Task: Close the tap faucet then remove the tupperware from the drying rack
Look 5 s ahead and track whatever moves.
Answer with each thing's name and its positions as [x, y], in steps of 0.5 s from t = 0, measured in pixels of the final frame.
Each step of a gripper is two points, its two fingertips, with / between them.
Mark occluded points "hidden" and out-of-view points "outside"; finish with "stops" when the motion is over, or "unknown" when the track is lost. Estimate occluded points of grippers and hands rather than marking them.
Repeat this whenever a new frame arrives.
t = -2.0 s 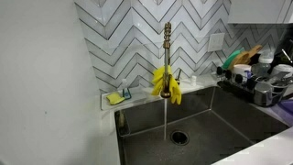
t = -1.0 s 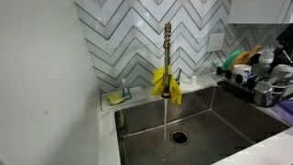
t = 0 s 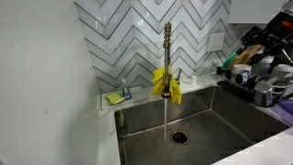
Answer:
gripper: [255, 62]/[238, 55] [228, 61]/[218, 51] [208, 65]/[201, 55] [197, 67]/[191, 58] [194, 68]/[187, 60] [190, 69]/[183, 62] [187, 69]/[180, 63] [183, 70]/[176, 64] [181, 69]/[174, 64] [177, 70]/[171, 65] [179, 64]/[172, 58]

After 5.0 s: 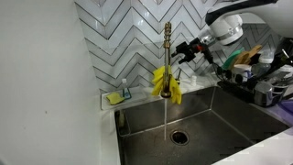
gripper: [179, 64]/[172, 58] [182, 64]/[175, 58] [182, 69]/[174, 63] [182, 71]/[175, 65] [181, 70]/[174, 65] [180, 71]/[173, 65] [178, 70]/[172, 64] [185, 67]/[177, 62] [206, 55]/[198, 52] [221, 52]/[214, 49] [241, 58]/[233, 58]

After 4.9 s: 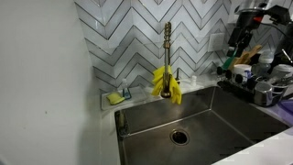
gripper: [237, 57]/[230, 57] [253, 60]/[245, 63] [263, 57]/[255, 62] outside outside outside outside outside outside outside outside

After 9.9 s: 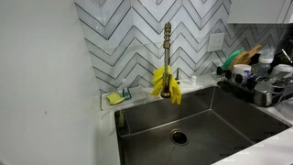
clear tupperware container: [287, 112] [287, 112] [287, 112] [287, 112] [287, 112] [287, 112] [288, 108] [289, 91] [286, 80] [282, 71] [277, 62]
gripper: outside outside outside outside outside outside outside outside outside outside outside/[291, 51]

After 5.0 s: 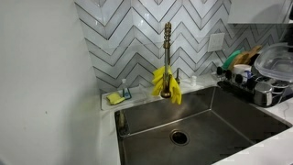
clear tupperware container: [277, 62] [260, 52] [243, 42] [240, 39] [235, 38] [237, 35] [235, 26] [235, 16] [236, 17] [237, 28] [240, 38]
gripper: outside/[291, 51] [258, 33]/[258, 33] [245, 25]/[244, 26] [244, 25]/[243, 26] [240, 23]/[239, 24] [243, 20]/[242, 21] [240, 12]/[240, 13] outside outside [237, 19]/[237, 20] [242, 25]/[241, 26]

